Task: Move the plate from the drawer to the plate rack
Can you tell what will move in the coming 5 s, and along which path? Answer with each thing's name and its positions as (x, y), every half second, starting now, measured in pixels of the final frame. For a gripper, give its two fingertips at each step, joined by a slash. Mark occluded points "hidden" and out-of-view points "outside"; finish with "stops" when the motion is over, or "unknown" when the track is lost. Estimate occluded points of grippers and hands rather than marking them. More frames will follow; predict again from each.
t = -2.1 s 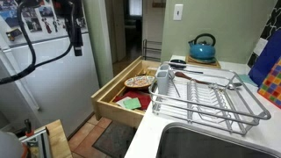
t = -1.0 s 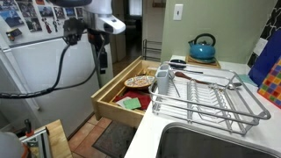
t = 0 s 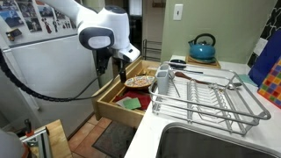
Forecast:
colorful floral plate: (140, 82) (140, 82) (140, 82) (140, 82) (140, 82) (140, 82) (140, 82) (140, 81) (139, 78) (138, 77) (137, 76)
gripper: (123, 82)/(121, 71) (127, 91)/(125, 79) (133, 90)/(131, 78) (135, 91)/(134, 80) (137, 91)/(136, 80) (137, 87)/(137, 81) (137, 85)/(137, 82) (137, 83)/(137, 82) (136, 77)/(136, 76) (135, 76)/(135, 75) (134, 73)/(134, 72)

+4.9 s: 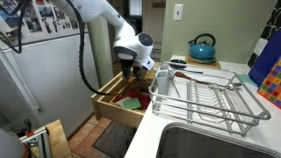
colorful floral plate: (137, 75) (135, 76) (130, 81) (130, 81) (129, 80) (129, 80) (130, 82) (130, 82) (130, 82) (130, 81) (128, 78)
gripper: (134, 74)/(134, 73) (133, 73)/(133, 72) (131, 75)/(131, 75) (134, 75)/(133, 74) (135, 67)/(135, 67) (135, 65)/(134, 65) (138, 74)/(137, 73) (139, 78)/(132, 73) (139, 78)/(132, 73) (136, 77)/(135, 75) (135, 72)/(134, 71)

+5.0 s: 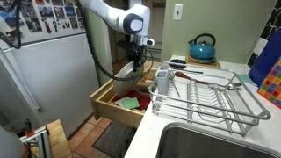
colorful floral plate: (128, 78) (130, 70) (132, 61) (135, 50) (139, 36) (141, 28) (145, 21) (156, 20) (168, 24) (176, 28) (184, 32)
gripper: (135, 72)/(134, 71) (137, 58)/(135, 57) (137, 57)/(136, 57) (139, 40)/(137, 41) (141, 23)/(139, 23) (142, 20)/(140, 20) (143, 7)/(142, 7) (154, 3)/(153, 3) (163, 4)/(162, 4) (167, 11)/(166, 11) (179, 14)/(179, 14)

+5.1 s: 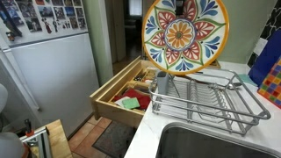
colorful floral plate: (185, 33) (191, 41) (192, 54) (195, 63) (196, 70) (195, 75) (195, 79) (193, 81) (192, 82) (189, 81) (187, 85)
gripper: (181, 15)/(180, 15) (187, 26)/(187, 26) (188, 39)/(187, 40) (191, 48)/(191, 49) (191, 56)/(191, 57) (192, 60)/(191, 61) (192, 64)/(191, 66) (191, 67)/(191, 68) (192, 65)/(190, 71) (196, 46)/(194, 57) (201, 22)/(190, 30)

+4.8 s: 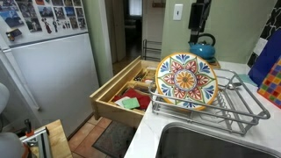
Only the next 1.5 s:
colorful floral plate: (187, 82) (189, 88) stops
gripper: (200, 33)/(194, 42) (200, 13)/(185, 20) (201, 13)/(182, 19) (193, 12)/(168, 16)

